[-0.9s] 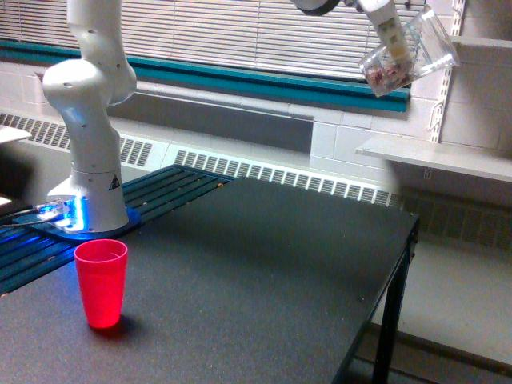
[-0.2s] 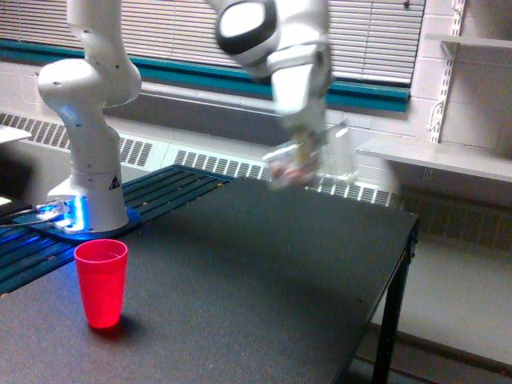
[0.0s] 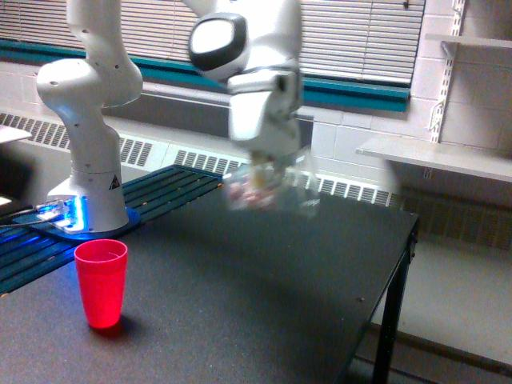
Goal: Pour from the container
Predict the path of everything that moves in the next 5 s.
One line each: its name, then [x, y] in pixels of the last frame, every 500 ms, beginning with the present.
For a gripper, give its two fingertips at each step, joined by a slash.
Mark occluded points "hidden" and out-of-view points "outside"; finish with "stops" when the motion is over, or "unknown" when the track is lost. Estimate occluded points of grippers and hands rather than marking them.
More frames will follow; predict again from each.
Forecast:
clear plastic container: [272, 185] [178, 171] [117, 156] [84, 166] [56, 172] [51, 200] [48, 208] [46, 210] [46, 205] [45, 203] [45, 201]
wrapped peppermint candy: [262, 198] [169, 188] [108, 170] [75, 178] [47, 186] [43, 210] [43, 217] [45, 218] [50, 214] [64, 219] [98, 350]
wrapped peppermint candy: [251, 195] [157, 183] [94, 166] [62, 173] [34, 180] [30, 207] [30, 213] [32, 215] [37, 210] [49, 214] [126, 285]
clump of wrapped candies: [250, 196] [153, 185] [90, 166] [58, 174] [29, 181] [26, 207] [25, 213] [27, 214] [30, 209] [35, 211] [90, 246]
gripper: [269, 193]/[271, 193] [181, 184]/[185, 185] [114, 163]/[119, 165] [81, 173]/[86, 175] [51, 179]/[56, 181] [47, 202]/[51, 203] [42, 212]/[45, 213] [44, 212]/[46, 213] [43, 203]/[45, 205] stops

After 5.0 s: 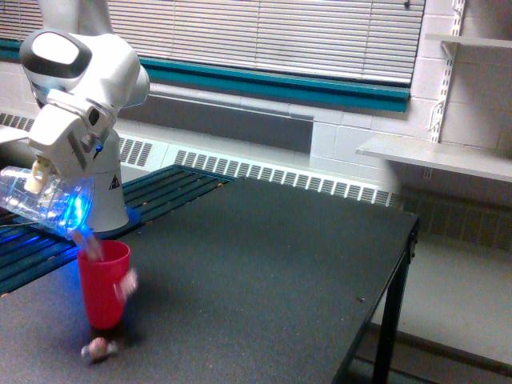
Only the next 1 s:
wrapped peppermint candy: [126, 285] [195, 306] [195, 306]
gripper: [43, 201]/[44, 203] [42, 201]/[43, 202] [52, 196]/[53, 198]

